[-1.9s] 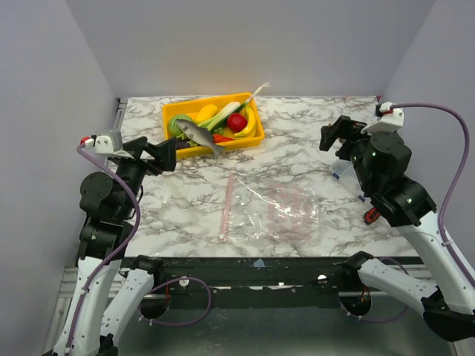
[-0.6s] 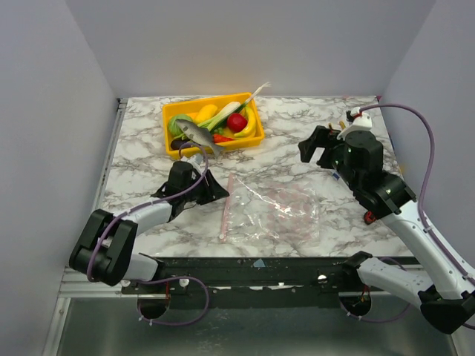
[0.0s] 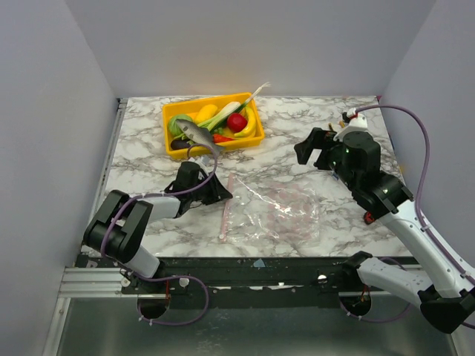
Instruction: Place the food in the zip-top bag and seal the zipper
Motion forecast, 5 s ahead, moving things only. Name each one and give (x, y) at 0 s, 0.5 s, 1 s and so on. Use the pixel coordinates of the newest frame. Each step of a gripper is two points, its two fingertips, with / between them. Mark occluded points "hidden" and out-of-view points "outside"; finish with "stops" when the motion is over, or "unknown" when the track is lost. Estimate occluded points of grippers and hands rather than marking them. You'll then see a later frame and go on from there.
clear zip-top bag: (271, 211) (268, 206) (268, 195) (270, 201) (273, 204) (277, 198) (279, 193) (279, 192) (282, 189) (298, 184) (309, 181)
robot's left gripper: (228, 196)/(232, 195) (232, 189)/(232, 189) (236, 177)/(236, 177) (240, 179)/(240, 179) (238, 181)/(243, 180) (227, 176)/(242, 179) (244, 185)/(248, 186) (248, 177)/(248, 177) (244, 170)/(244, 170) (250, 172)/(260, 171) (216, 155)/(234, 147)
robot's right gripper: (297, 145)/(323, 148) (282, 153)/(308, 157) (247, 148)/(273, 154) (235, 160)/(257, 161) (248, 164)/(248, 164) (261, 157)/(262, 157) (260, 157)/(260, 157) (259, 171)/(263, 171) (275, 169)/(275, 169) (291, 166)/(291, 166) (298, 163)/(298, 163)

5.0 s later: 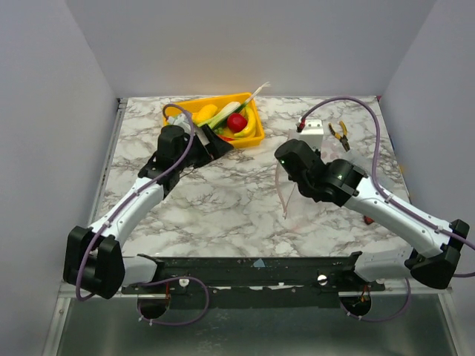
clear zip-top bag: (310, 181) (308, 180) (306, 180) (306, 179) (306, 179) (306, 179) (306, 179) (306, 179) (305, 181) (301, 180) (296, 171)
grey toy fish: hidden hidden (199, 136) (199, 134) (200, 132) (201, 134) (202, 134) (204, 133) (206, 131) (233, 149) (254, 186)
robot's left gripper: (216, 155)/(233, 146) (200, 154)/(212, 141) (208, 147)/(213, 139) (212, 142)/(215, 136) (212, 136)/(212, 135) (212, 140)/(212, 140) (208, 139)/(211, 133) (208, 138)/(211, 130) (213, 138)/(214, 136) (238, 160)/(240, 160) (249, 205)/(250, 205)
robot's right gripper: (298, 163)/(298, 163) (293, 161)/(293, 161) (290, 162)/(290, 162) (289, 163)/(289, 163) (288, 162)/(288, 162) (288, 162)/(288, 162) (288, 161)/(288, 161) (287, 162)/(287, 162) (287, 163)/(287, 163) (282, 160)/(282, 160) (277, 152)/(277, 152)

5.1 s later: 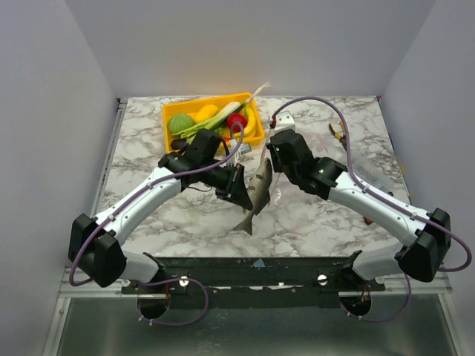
clear zip-top bag: (295, 169) (280, 167) (271, 166) (268, 167) (272, 164) (284, 155) (303, 165) (295, 180) stops
grey toy fish: (258, 194) (260, 191) (262, 187) (261, 183) (270, 180) (282, 174) (305, 185) (303, 201) stops
robot's left gripper: (251, 206)/(252, 206) (256, 208)/(258, 207) (260, 198)/(261, 197) (257, 196)/(262, 189) (246, 184)/(253, 178) (209, 152)/(227, 150) (212, 153)/(230, 148) (213, 149)/(228, 141) (208, 131)/(224, 125) (209, 142)/(225, 136) (206, 157)/(222, 150)
robot's right gripper: (276, 153)/(276, 153) (269, 158)/(269, 158) (260, 168)/(260, 168) (257, 166)/(257, 166) (267, 154)/(267, 154) (286, 138)/(286, 138) (312, 150)/(312, 150) (273, 167)/(273, 167) stops

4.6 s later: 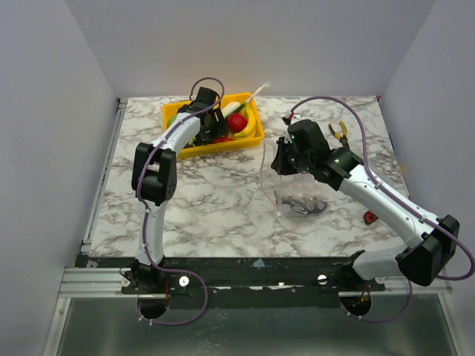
clear zip-top bag: (295, 182) (295, 182) (295, 182) (295, 182) (295, 182) (294, 179) (288, 172) (289, 172) (290, 171) (286, 171) (283, 168)
grey toy fish: (303, 205) (303, 205) (303, 205) (303, 205) (303, 205) (301, 202) (294, 197) (289, 195) stops
red-orange toy carrot: (222, 139) (220, 147) (219, 155) (220, 154) (232, 139) (239, 147) (247, 156) hidden (281, 176) (285, 190) (303, 186)
yellow toy bananas: (247, 124) (245, 131) (243, 137) stops
yellow plastic tray: (213, 125) (210, 133) (208, 140) stops
robot's left gripper: (210, 144)/(225, 137) (206, 160)/(222, 153) (212, 157)/(223, 153) (212, 154)/(218, 152) (211, 140)/(217, 138) (214, 144)/(222, 145) (225, 150)/(234, 152) (245, 151)/(254, 154) (259, 160)/(267, 163) (247, 162)/(269, 171) (225, 156)/(246, 159)
robot's right gripper: (273, 165)/(273, 165) (273, 167)/(273, 167) (273, 167)/(274, 167) (274, 168)/(274, 168) (274, 167)/(274, 167) (275, 160)/(275, 160) (273, 153)/(273, 153) (269, 149)/(270, 149) (270, 147)/(270, 147) (273, 147)/(273, 147) (276, 150)/(276, 150)

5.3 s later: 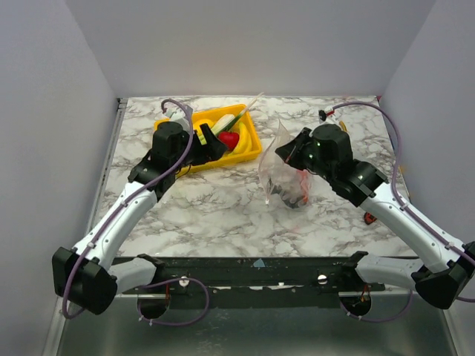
clear zip-top bag: (285, 168) (286, 167) (286, 167) (286, 169) (287, 172) (290, 172) (290, 172) (290, 172) (289, 171) (293, 169) (295, 168)
yellow toy bananas: (243, 139) (243, 139) (243, 139) (243, 139) (243, 139) (241, 139) (244, 136) (246, 141) (249, 146) (261, 165) (268, 178)
robot's left gripper: (210, 150)/(228, 147) (223, 138)/(238, 133) (241, 132)/(255, 132) (239, 137)/(251, 137) (239, 150)/(245, 150) (238, 144)/(245, 144) (242, 134)/(249, 134) (245, 141)/(251, 142) (243, 159)/(248, 161) (251, 185)/(256, 187) (263, 189)/(269, 190)
robot's right gripper: (278, 150)/(278, 150) (280, 150)/(280, 150) (280, 151)/(280, 151) (281, 155)/(281, 155) (282, 158)/(282, 158) (288, 160)/(288, 160) (290, 160)/(290, 160) (292, 159)/(292, 159) (288, 158)/(288, 158) (285, 153)/(285, 153) (280, 152)/(280, 152)

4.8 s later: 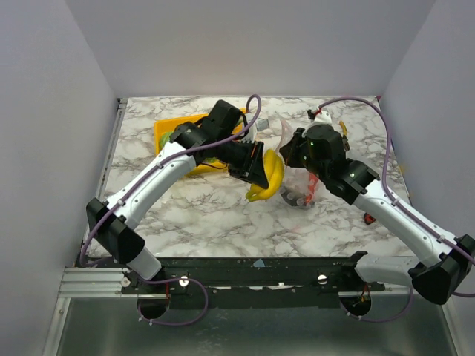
clear zip-top bag: (295, 168) (293, 168) (283, 169) (272, 171) (265, 165) (264, 164) (270, 161) (276, 159) (290, 160) (304, 177) (305, 184)
grey toy fish: (294, 196) (293, 196) (283, 192) (273, 188) (261, 181) (260, 182) (262, 179) (263, 177) (277, 181) (298, 204) (302, 212)
red-orange toy carrot: (312, 187) (308, 186) (298, 183) (287, 180) hidden hidden (273, 157) (275, 157) (283, 163) (314, 197) (322, 206)
yellow toy bananas: (269, 177) (267, 181) (267, 178) (267, 176) (264, 169) (267, 163) (276, 160) (282, 159) (293, 161) (309, 179) (309, 184)
robot's left gripper: (262, 185)/(268, 186) (257, 192)/(261, 196) (257, 191)/(263, 193) (267, 178)/(273, 174) (260, 171)/(265, 165) (256, 165)/(265, 152) (256, 158)/(273, 151) (241, 144)/(257, 148) (189, 131)/(212, 125) (195, 135)/(214, 127) (210, 142)/(228, 143)
robot's right gripper: (281, 149)/(281, 149) (278, 153)/(278, 153) (272, 160)/(272, 160) (268, 162)/(268, 162) (265, 162)/(265, 162) (267, 162)/(267, 162) (282, 158)/(282, 158) (288, 157)/(288, 157) (302, 152)/(302, 152) (308, 154)/(308, 154) (302, 157)/(302, 157)

